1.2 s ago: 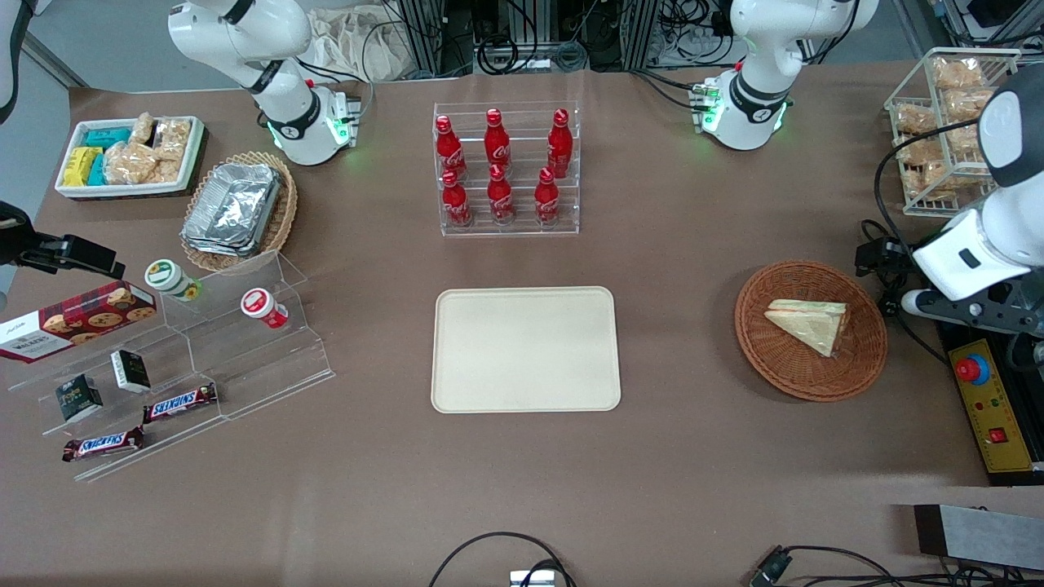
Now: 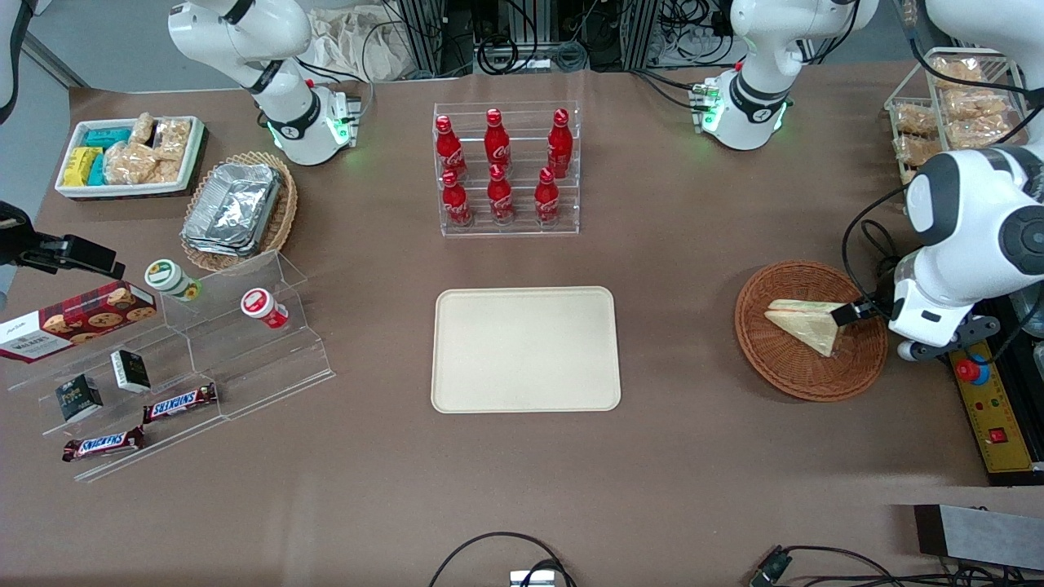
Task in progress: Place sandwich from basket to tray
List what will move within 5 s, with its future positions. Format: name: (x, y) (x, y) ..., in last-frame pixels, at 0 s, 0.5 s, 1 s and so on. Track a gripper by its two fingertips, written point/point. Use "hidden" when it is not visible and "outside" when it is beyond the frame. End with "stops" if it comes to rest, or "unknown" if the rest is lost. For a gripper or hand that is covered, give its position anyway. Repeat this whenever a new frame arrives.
triangular wrapped sandwich: (811, 323) (811, 323) (811, 323) (805, 323) (743, 317) (681, 312) hidden hidden hidden (595, 349) (595, 349)
right gripper: (840, 310)/(843, 321) (833, 312)/(832, 327) (825, 315)/(820, 334) (818, 318)/(810, 336) (754, 312)/(742, 328) (689, 306)/(675, 321) (647, 322)/(630, 333) (608, 342)/(588, 349) (615, 341)/(586, 349) (665, 327)/(639, 332) (773, 313)/(749, 318)

